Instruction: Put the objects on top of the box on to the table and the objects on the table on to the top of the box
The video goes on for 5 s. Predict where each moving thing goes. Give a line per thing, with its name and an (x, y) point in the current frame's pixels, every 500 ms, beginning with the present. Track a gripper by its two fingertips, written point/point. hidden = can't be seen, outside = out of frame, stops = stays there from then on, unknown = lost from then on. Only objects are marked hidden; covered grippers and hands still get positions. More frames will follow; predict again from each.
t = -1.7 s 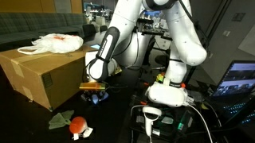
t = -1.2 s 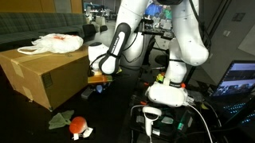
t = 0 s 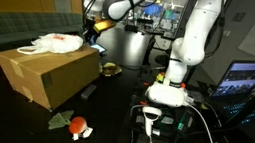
small blue soft toy: (92, 40) (75, 40) (57, 39) (53, 44) (51, 46) (50, 46) (53, 47) (61, 49) stops
dark gray rectangular eraser: (88, 92) (88, 92) (88, 92) (88, 92) (88, 92) (88, 92) (88, 92) (93, 93) (96, 94) stops
large cardboard box: (50, 73) (50, 73) (50, 73) (50, 73) (50, 73) (50, 73) (52, 75) (58, 77) stops
white plastic bag: (55, 44) (55, 44) (55, 44) (54, 44) (53, 44) (53, 44) (56, 46) (62, 47) (67, 48) stops
gripper: (94, 43)/(90, 45) (74, 37)/(70, 39) (60, 42)/(56, 45) (59, 43)/(53, 46) (63, 39)/(52, 45) (71, 44)/(64, 52) (82, 58)/(75, 65) (91, 66)/(83, 74) (102, 53)/(96, 61) (108, 50)/(101, 57) (109, 64)/(102, 70)

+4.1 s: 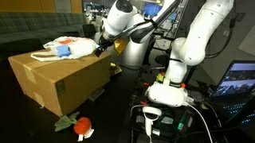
small blue soft toy: (63, 51) (62, 51) (62, 50) (59, 49) (54, 48) (48, 46) (45, 45) stops
large cardboard box: (61, 78) (60, 78) (60, 77) (58, 76) (53, 75) (49, 73) (46, 72) stops
white plastic bag: (68, 48) (67, 48) (66, 48) (64, 47) (58, 45) (53, 44) (50, 43) stops
gripper: (104, 48)/(97, 56) (109, 54)/(102, 61) (108, 65)/(100, 71) (102, 64)/(92, 69) (97, 61)/(87, 64) (92, 59)/(81, 61) (90, 63)/(79, 65) (98, 75)/(87, 77) (109, 89)/(96, 91) (105, 92)/(92, 89) (102, 91)/(90, 88)

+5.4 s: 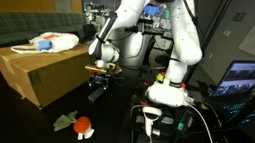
dark gray rectangular eraser: (96, 95) (96, 95) (96, 95) (96, 95) (98, 93) (99, 88) (101, 71) (96, 54) (79, 38) (67, 38) (59, 39)
gripper: (103, 92)/(92, 90) (103, 94)/(92, 92) (104, 98)/(93, 96) (102, 99)/(93, 96) (101, 96)/(94, 95) (104, 92)/(97, 92) (109, 76)/(102, 78) (101, 52)/(93, 54) (83, 38)/(75, 40) (69, 39)/(61, 40) (63, 38)/(54, 39)

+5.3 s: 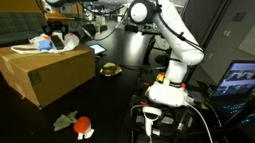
gripper: (64, 40)/(53, 41) (67, 39)/(53, 40) (65, 34)/(52, 37) (71, 42)/(58, 46) (78, 53)/(66, 58) (89, 60)/(78, 64) (111, 74)/(101, 81) (117, 85)/(110, 94) (98, 86)/(90, 97) (88, 106)/(81, 120) (87, 122)/(80, 140)

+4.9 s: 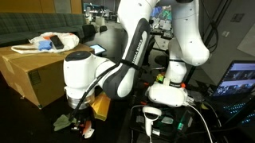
red plush radish with green leaves: (75, 124) (75, 124) (74, 123) (73, 121) (73, 120) (76, 106) (80, 89) (75, 68) (68, 46) (55, 36) (37, 35)
gripper: (87, 121)/(80, 139) (86, 124)/(77, 141) (87, 118)/(78, 132) (86, 114)/(79, 126) (84, 120)/(82, 125) (86, 122)/(85, 124) (89, 93)/(88, 94) (86, 56)/(85, 57) (78, 35)/(77, 36) (61, 36)/(60, 37) (46, 34)/(45, 34)

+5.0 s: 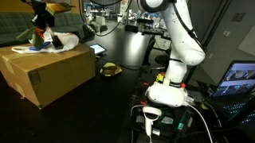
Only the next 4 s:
red plush radish with green leaves: (37, 35) (36, 44) (39, 45) (42, 46) (45, 47) stops
gripper: (46, 34)/(45, 34) (46, 44)/(45, 45) (55, 50)/(54, 51) (56, 39)/(49, 43) (58, 29)/(48, 33) (72, 29)/(65, 33) (82, 29)/(76, 33) (94, 35)/(88, 38) (106, 44)/(102, 48)

